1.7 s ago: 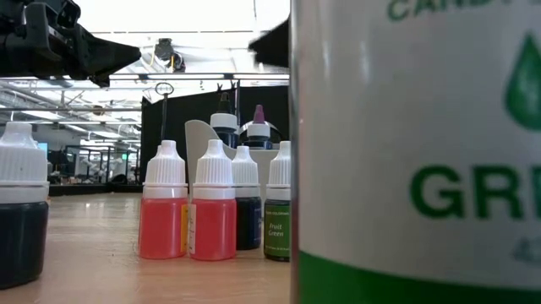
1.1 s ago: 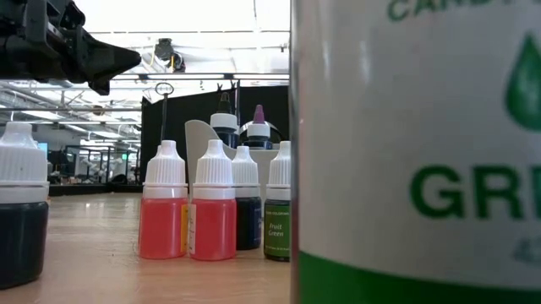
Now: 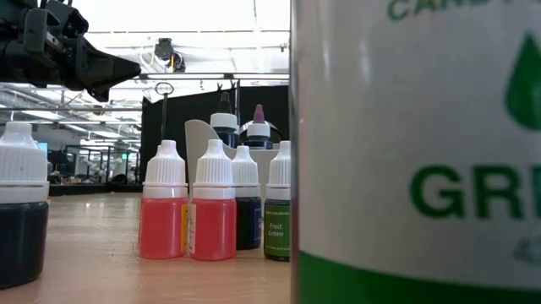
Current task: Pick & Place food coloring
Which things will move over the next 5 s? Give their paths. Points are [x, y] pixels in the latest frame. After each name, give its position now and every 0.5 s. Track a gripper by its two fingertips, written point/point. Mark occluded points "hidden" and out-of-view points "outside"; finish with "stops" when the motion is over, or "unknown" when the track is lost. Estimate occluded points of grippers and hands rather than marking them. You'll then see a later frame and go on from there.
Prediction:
robot's left gripper: [142, 71]/[140, 69] [139, 29]/[136, 25] outside outside outside outside outside outside [381, 8]/outside [381, 8]/outside outside
robot's right gripper: [418, 49]/[418, 49] [418, 56]/[418, 56] stops

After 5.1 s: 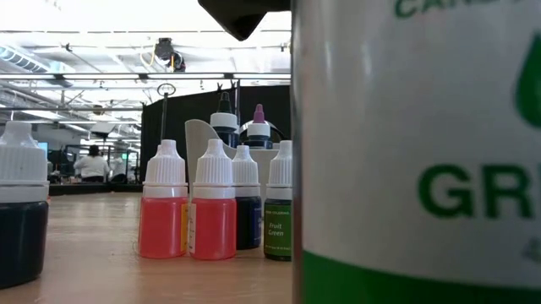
large green food coloring bottle: [425, 148] [421, 128] hidden [285, 3] [296, 42] [275, 76] [262, 102] [256, 128] [251, 154] stops
white plastic caddy: [292, 177] [292, 177] [292, 177] [292, 177] [292, 177] [292, 177] [289, 177] [284, 177] [278, 177] stops
robot's left gripper: outside outside outside outside [293, 8]/outside [264, 53]/[276, 51] [268, 77]/[280, 77] [259, 88]/[271, 88] [247, 125]/[260, 127] [248, 130]/[260, 132] [243, 131]/[264, 136]

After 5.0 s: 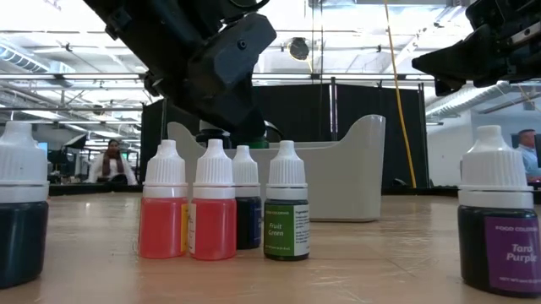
large green food coloring bottle: [248, 155] [247, 156] [246, 156] [245, 156] [248, 156] [255, 156] [265, 155] stops
white plastic caddy: [278, 177] [278, 177] [278, 177] [278, 177] [283, 177] [290, 177] [301, 177] stops
robot's left gripper: [242, 130]/[264, 135] [248, 88]/[270, 86] [150, 48]/[151, 47] [142, 151]/[142, 151] [181, 160]/[181, 160] [199, 163]/[199, 163] [198, 172]/[198, 173] [173, 142]/[173, 142] [149, 94]/[149, 94] [176, 40]/[176, 40] [170, 130]/[170, 129]
robot's right gripper: [418, 63]/[418, 63] [418, 65]/[418, 65] [424, 87]/[424, 87] [427, 111]/[427, 111] [429, 125]/[429, 125] [408, 129]/[408, 129] [408, 129]/[408, 129] [408, 129]/[408, 129] [406, 127]/[406, 127] [396, 124]/[396, 124] [397, 142]/[397, 142]

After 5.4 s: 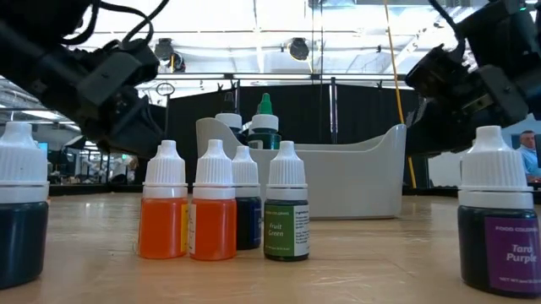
robot's left gripper: [184, 161]/[184, 161] [198, 166]/[198, 166] [209, 154]/[209, 154] [216, 154]/[216, 154] [202, 165]/[202, 165] [166, 53]/[166, 53] [123, 9]/[123, 9] [125, 55]/[124, 55] [127, 68]/[127, 67] [135, 75]/[135, 75] [137, 64]/[134, 63]
robot's right gripper: [379, 163]/[379, 163] [377, 169]/[377, 169] [382, 169]/[382, 169] [387, 169]/[387, 169] [395, 179]/[395, 179] [400, 178]/[400, 178] [395, 168]/[395, 168] [388, 123]/[388, 123] [393, 118]/[393, 118] [381, 65]/[381, 65] [429, 49]/[429, 49]

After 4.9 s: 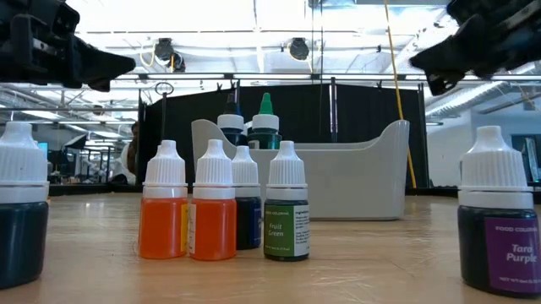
robot's right gripper: [418, 59]/[418, 59] outside outside outside outside outside outside outside outside outside outside

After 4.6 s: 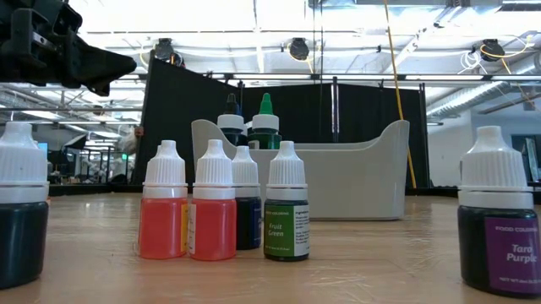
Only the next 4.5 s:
small dark red dropper bottle: hidden hidden hidden [343, 48] [335, 123] [340, 157] [340, 170] [337, 165] [330, 154] [336, 178]
robot's right gripper: outside outside outside [346, 52]/[345, 55] [339, 136]/[338, 136] [340, 166]/[340, 166] [336, 173]/[336, 173] [338, 174]/[338, 174] [334, 154]/[335, 154] [337, 179]/[338, 178]

